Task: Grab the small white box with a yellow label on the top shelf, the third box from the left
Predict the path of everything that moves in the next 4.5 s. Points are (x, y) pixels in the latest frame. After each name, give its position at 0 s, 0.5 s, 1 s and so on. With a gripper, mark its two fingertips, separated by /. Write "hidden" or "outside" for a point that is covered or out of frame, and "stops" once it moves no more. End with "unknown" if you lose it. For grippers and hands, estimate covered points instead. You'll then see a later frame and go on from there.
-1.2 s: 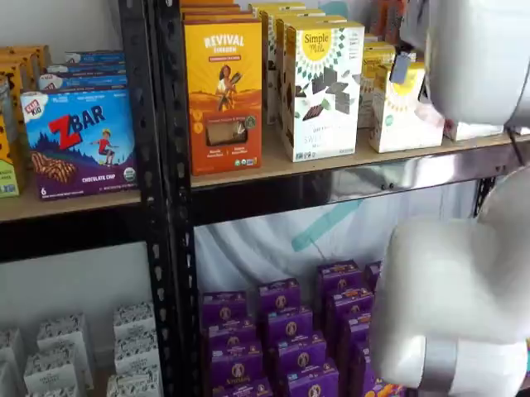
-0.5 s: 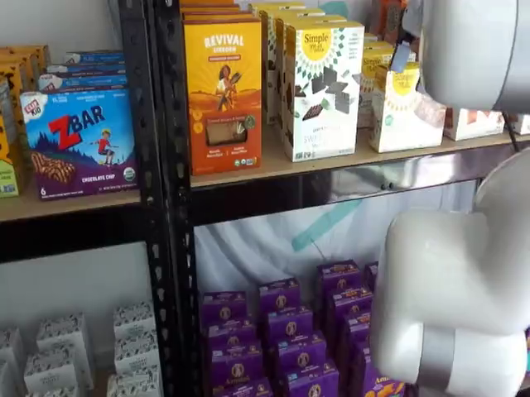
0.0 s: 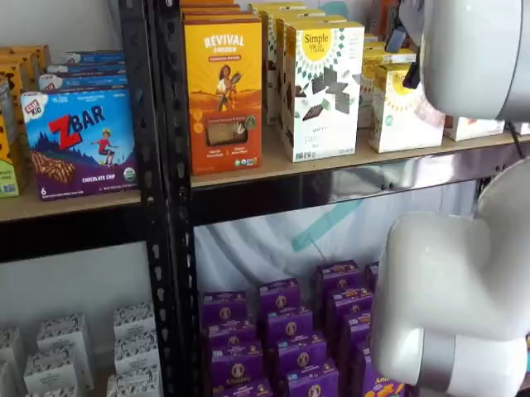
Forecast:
small white box with yellow label: (408, 108) (408, 108) (408, 108) (408, 108) (408, 108) (408, 108) (410, 108) (413, 108) (419, 111) (426, 117)
robot gripper: (408, 88)/(391, 51) (412, 98)/(392, 66) (417, 103)/(395, 73) (412, 106)/(391, 77) (408, 106)/(391, 78) (407, 105)/(393, 80) (408, 105)/(396, 82) (411, 103)/(400, 84) (415, 106)/(406, 87) (422, 112)/(412, 92)

